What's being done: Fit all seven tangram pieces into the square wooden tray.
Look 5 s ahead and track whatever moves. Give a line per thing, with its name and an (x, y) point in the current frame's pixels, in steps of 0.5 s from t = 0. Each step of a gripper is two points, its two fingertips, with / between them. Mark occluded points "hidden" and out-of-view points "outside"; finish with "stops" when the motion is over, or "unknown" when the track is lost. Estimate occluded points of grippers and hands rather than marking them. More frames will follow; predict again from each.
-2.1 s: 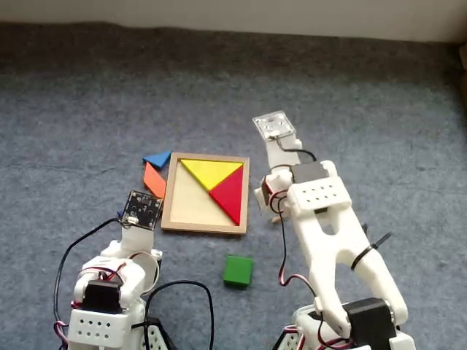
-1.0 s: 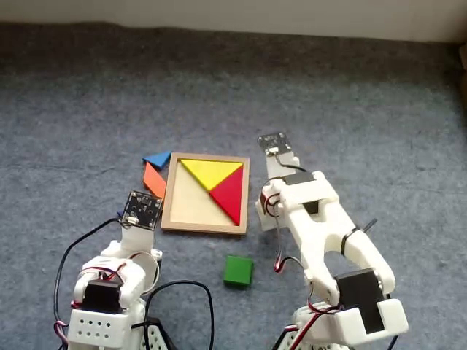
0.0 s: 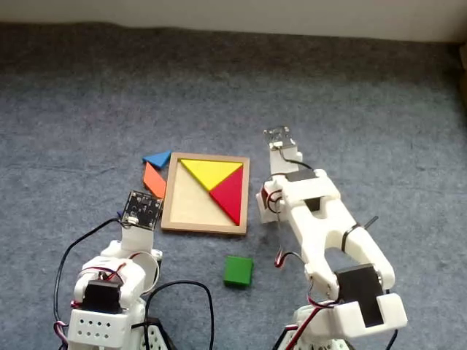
right gripper: (275, 221)/(292, 218) (274, 217)/(290, 213) (273, 213)/(289, 209) (271, 209)/(287, 204) (252, 214)/(267, 206) (233, 218)/(247, 209) (214, 222)/(226, 211) (213, 222)/(226, 211) (218, 226)/(232, 211) (238, 226)/(253, 211) (294, 238)/(309, 230)

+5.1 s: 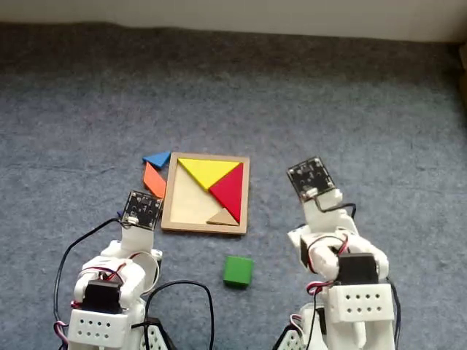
green square: (238, 271) (238, 271) (238, 271) (238, 271) (238, 271) (238, 271) (238, 271) (237, 268) (234, 263) (231, 259) (231, 259)
left gripper: (140, 246)/(133, 244) (140, 246)/(133, 244) (142, 244)/(134, 242) (142, 207)/(136, 202) (158, 224)/(153, 212) (206, 267)/(201, 239) (236, 287)/(231, 251) (237, 285)/(235, 254) (235, 261)/(234, 243) (231, 241)/(225, 222) (227, 255)/(215, 227)
right gripper: (306, 241)/(321, 235) (298, 248)/(308, 244) (301, 241)/(309, 238) (306, 238)/(315, 237) (313, 236)/(321, 235) (324, 230)/(333, 230) (328, 228)/(337, 228) stops

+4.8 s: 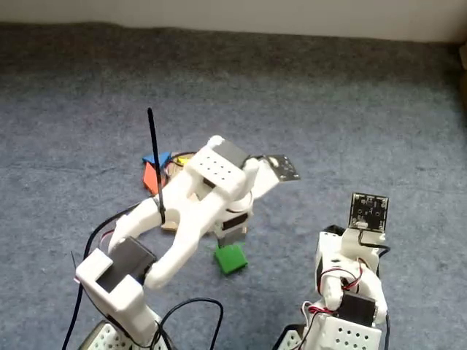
green square: (231, 259) (231, 259) (231, 259) hidden hidden hidden (215, 166) (215, 145) stops
left gripper: (225, 246)/(213, 217) (231, 268)/(217, 242) (236, 277)/(222, 248) (233, 275)/(222, 251) (227, 244)/(211, 227) (208, 208)/(187, 198) (204, 219)/(185, 206) (207, 198)/(185, 188) (204, 157)/(182, 152) (206, 150)/(188, 145) (208, 146)/(193, 143)

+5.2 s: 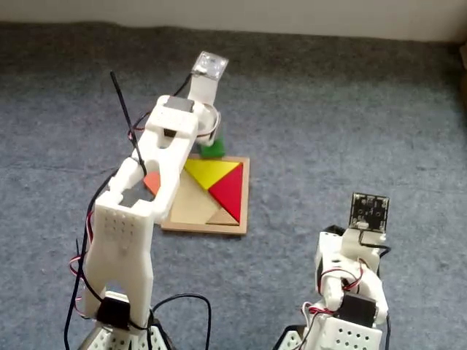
green square: (212, 148) (207, 153) (206, 165) (206, 179) (203, 191) (202, 213) (201, 215) (204, 213) stops
left gripper: (209, 145)/(196, 142) (207, 150)/(196, 146) (209, 161)/(199, 156) (213, 173)/(203, 168) (213, 184)/(202, 178) (214, 204)/(204, 199) (205, 209)/(194, 205) (213, 214)/(203, 209) (214, 213)/(203, 207) (185, 191)/(169, 187) (161, 172)/(141, 166)

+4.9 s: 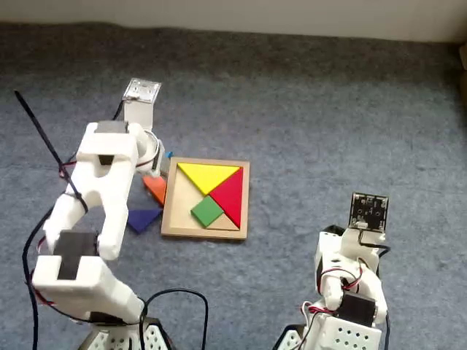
small blue triangle: (158, 159) (158, 159) (158, 159) (156, 159) (155, 160) (154, 157) hidden hidden (161, 161) (172, 204) (177, 215)
left gripper: (162, 174)/(142, 170) (160, 168)/(140, 156) (162, 168)/(145, 152) (164, 166)/(148, 149) (163, 171)/(147, 152) (160, 174)/(147, 155) (151, 165)/(140, 150) (139, 154)/(129, 141) (156, 172)/(148, 157) (165, 213)/(163, 197) (168, 221)/(168, 205)

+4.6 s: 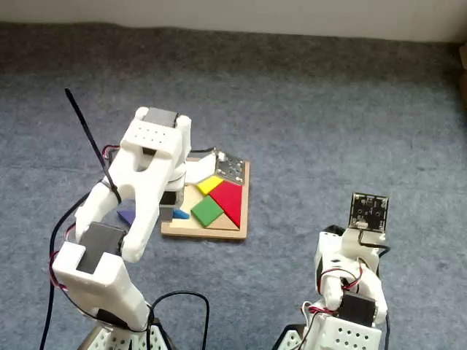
small blue triangle: (174, 213) (178, 215) (183, 209) (186, 205) (186, 205) (192, 200) (198, 194) stops
left gripper: (166, 221)/(166, 205) (169, 221)/(169, 205) (173, 209)/(172, 197) (174, 200)/(173, 190) (175, 203)/(173, 193) (182, 201)/(179, 191) (195, 200)/(191, 190) (192, 196)/(183, 185) (161, 178)/(139, 173) (156, 179)/(127, 188) (159, 181)/(131, 190)

